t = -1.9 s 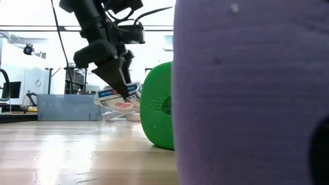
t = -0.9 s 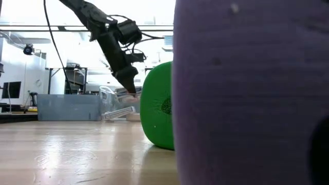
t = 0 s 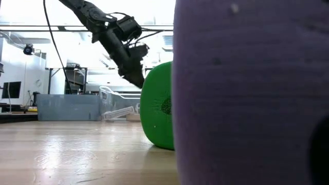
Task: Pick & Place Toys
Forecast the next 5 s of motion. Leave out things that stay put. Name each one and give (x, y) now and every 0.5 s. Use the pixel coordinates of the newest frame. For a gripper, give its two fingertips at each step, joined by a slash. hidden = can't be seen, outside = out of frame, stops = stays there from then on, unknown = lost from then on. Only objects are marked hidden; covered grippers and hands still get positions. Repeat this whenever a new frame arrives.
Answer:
green foam die: (182, 105) (182, 105) (182, 105) (181, 105) (180, 105) (179, 105) (160, 105) (147, 105) stops
robot's left gripper: (141, 87)/(146, 86) (161, 66)/(159, 54) (156, 64)/(152, 51) (155, 64)/(151, 49) (148, 55)/(136, 35) (148, 56)/(138, 38) (149, 56)/(139, 38) (151, 51)/(143, 33) (144, 60)/(138, 44) (144, 59)/(139, 44) (143, 63)/(137, 49)
robot's right gripper: (241, 48)/(225, 56) (325, 58)/(269, 76) outside/(275, 131) (317, 129)/(252, 113) outside/(269, 102) outside/(264, 138) (270, 138)/(261, 133) (291, 116)/(285, 114) (264, 51)/(261, 51) (227, 84)/(227, 85) (216, 99)/(216, 101)

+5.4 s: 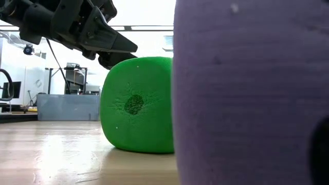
green foam die: (147, 105) (147, 105) (147, 105) (147, 105) (151, 102) (159, 97) (159, 96) (144, 85) (122, 63) (101, 54) (85, 70)
robot's left gripper: (143, 63)/(137, 50) (145, 53)/(132, 35) (144, 43)/(120, 11) (154, 13)/outside (170, 61)/(133, 44) (169, 101)/(154, 111) (167, 99)/(155, 106) (148, 69)/(143, 68) (116, 53)/(116, 49) (88, 38)/(91, 37) (79, 58)/(83, 59)
robot's right gripper: (197, 95)/(199, 99) (203, 45)/(198, 52) (229, 38)/(219, 45) (240, 44)/(228, 52) (243, 50)/(230, 57) (243, 51)/(231, 59) (243, 52)/(231, 60) (247, 54)/(233, 61) (247, 54)/(233, 61) (247, 58)/(233, 64) (245, 61)/(231, 66)

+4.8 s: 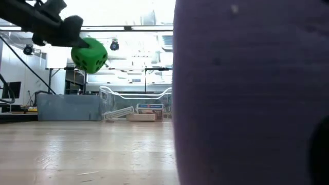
green foam die: (89, 55) (77, 91) (74, 103) (77, 105) (81, 107) (81, 107) (81, 107) hidden hidden hidden hidden
purple foam die: (272, 92) (272, 92) (272, 92) (272, 92) (272, 92) (272, 92) (232, 93) (176, 93) (164, 94) stops
robot's left gripper: (83, 45)/(87, 45) (74, 82)/(78, 82) (70, 90)/(78, 91) (91, 71)/(101, 67) (103, 49)/(100, 36) (99, 52)/(96, 43) (100, 50)/(97, 39) (98, 54)/(92, 44) (123, 49)/(111, 44) (148, 45)/(107, 38) (153, 29)/outside
robot's right gripper: (245, 61)/(231, 66) (244, 59)/(230, 64) (244, 58)/(230, 63) (257, 40)/(235, 52) outside/(289, 21) outside (186, 92)/(186, 92) outside (257, 12)/(257, 12) (268, 27)/(268, 27) (270, 30)/(270, 30)

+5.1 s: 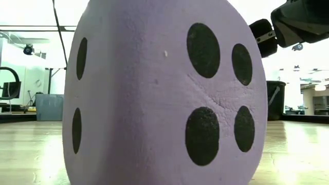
purple foam die: (164, 94) (164, 94) (181, 92) (194, 92) (188, 92) (156, 91) (142, 67) (110, 53) (92, 48) (100, 45) (87, 54)
robot's left gripper: (160, 20)/outside (184, 35)/(96, 2) (202, 63)/(119, 48) (207, 100)/(128, 81) (199, 87)/(146, 69) (165, 71)/(135, 66) (142, 57)/(128, 45) (102, 47)/(104, 41) (79, 41)/(89, 39) (95, 41)/(99, 33) (82, 53)/(83, 44)

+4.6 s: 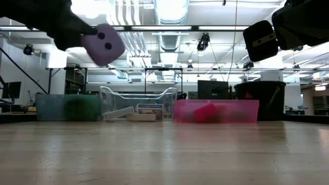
purple foam die: (103, 45) (83, 56) (71, 68) (65, 80) (64, 89) (64, 89) (66, 86) (66, 86) (65, 87) (62, 95) (58, 102)
robot's left gripper: (96, 44)/(97, 34) (78, 52)/(81, 45) (65, 57)/(76, 58) (62, 73)/(74, 78) (59, 81)/(71, 86) (59, 80)/(74, 87) (61, 75)/(75, 81) (61, 75)/(75, 81) (60, 75)/(74, 82) (59, 76)/(74, 82) (68, 67)/(81, 73)

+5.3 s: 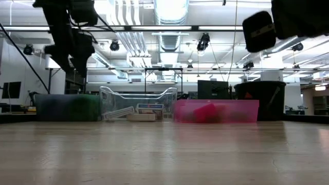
robot's left gripper: (70, 73)/(84, 76) (105, 24)/(89, 6) (62, 3)/outside (36, 15)/outside (61, 38)/(15, 24) (65, 41)/(26, 27) stops
robot's right gripper: (270, 18)/(270, 18) outside outside (301, 19)/(301, 19) (301, 24)/(301, 24) (300, 29)/(300, 29) (299, 32)/(299, 32) stops

